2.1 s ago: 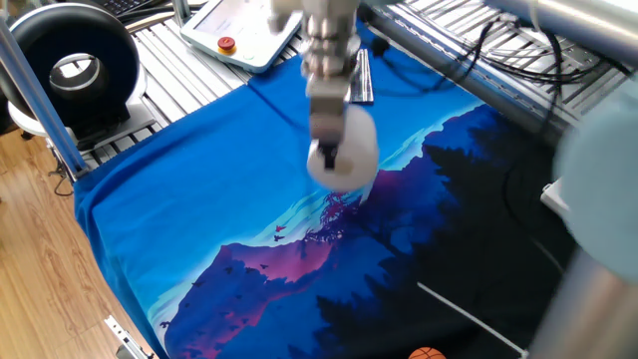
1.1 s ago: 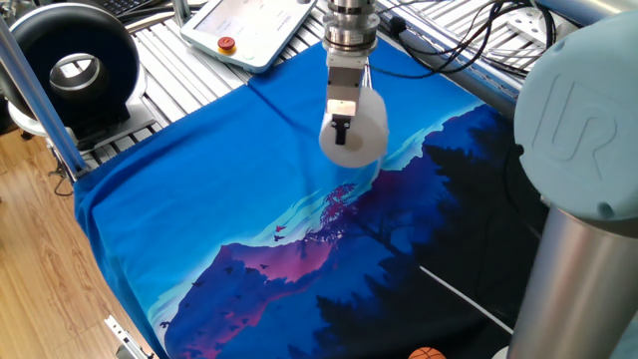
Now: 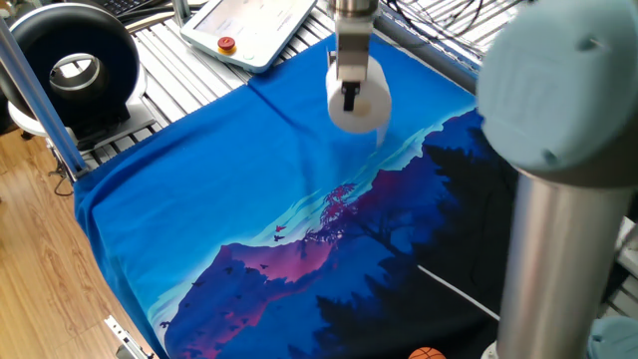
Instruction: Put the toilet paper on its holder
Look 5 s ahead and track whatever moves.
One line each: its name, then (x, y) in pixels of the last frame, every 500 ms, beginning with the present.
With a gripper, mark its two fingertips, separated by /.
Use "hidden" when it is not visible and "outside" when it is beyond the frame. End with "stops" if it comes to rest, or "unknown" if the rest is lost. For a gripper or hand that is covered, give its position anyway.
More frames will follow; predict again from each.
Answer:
white toilet paper roll: (359, 94) (358, 82) (356, 79) (358, 84) (358, 81) (357, 79) (357, 78) (357, 78) (359, 76) (356, 73) (357, 70)
gripper: (346, 96)/(346, 94) (348, 80)/(347, 79) (345, 81)/(345, 79) (347, 87)/(347, 85) (347, 84)/(347, 83) (345, 83)/(345, 81) (343, 83)/(343, 81) (345, 82)/(345, 81) (346, 81)/(346, 79) (345, 77)/(345, 75) (344, 74)/(344, 72)

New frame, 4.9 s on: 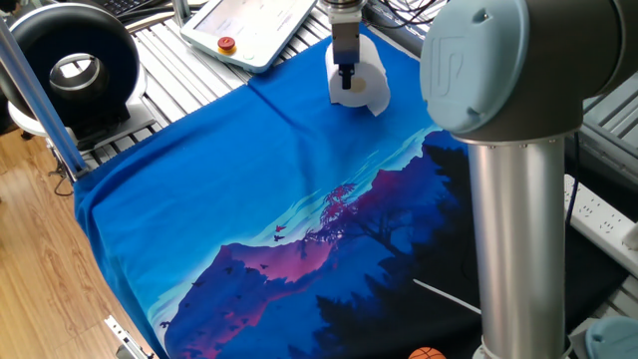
white toilet paper roll: (357, 71) (356, 68) (357, 65) (358, 62) (356, 62) (354, 62) (356, 62) (357, 61) (357, 59) stops
gripper: (345, 74)/(344, 72) (344, 72)/(344, 70) (346, 69)/(346, 67) (348, 63)/(348, 61) (346, 64)/(345, 62) (343, 64)/(343, 62) (345, 63)/(345, 61) (348, 62)/(347, 60) (348, 60)/(347, 58) stops

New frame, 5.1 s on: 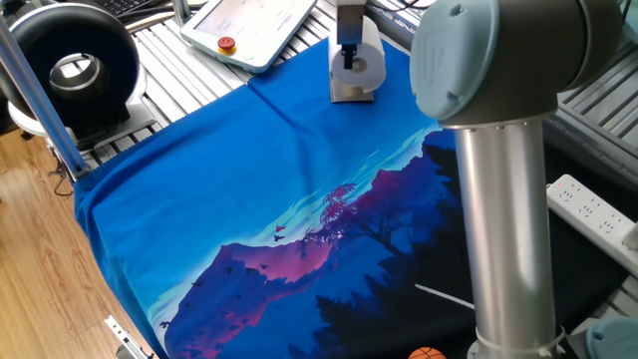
white toilet paper roll: (357, 54) (356, 50) (357, 46) (357, 44) (357, 41) (358, 38) stops
gripper: (347, 54)/(347, 52) (346, 50)/(346, 48) (346, 46)/(346, 44) (346, 43)/(346, 41) (347, 39)/(346, 38) (349, 42)/(348, 32) (352, 42)/(348, 26) (354, 39)/(349, 24) (357, 38)/(351, 17) stops

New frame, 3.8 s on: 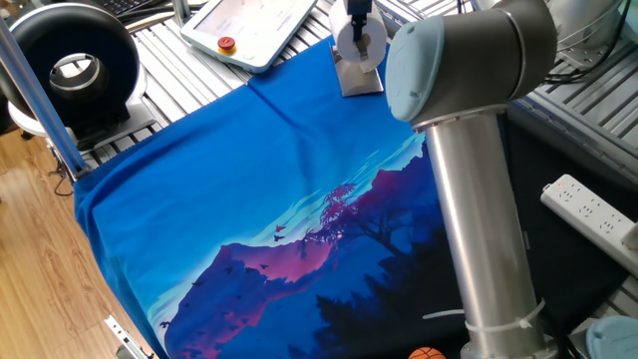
gripper: (355, 39)/(349, 19) (358, 36)/(353, 16) (358, 36)/(353, 16) (358, 36)/(353, 16) (358, 34)/(353, 19) (358, 34)/(353, 19) (358, 36)/(353, 16) (358, 36)/(353, 16) (358, 36)/(353, 16) (353, 37)/(350, 23) (338, 59)/(339, 39)

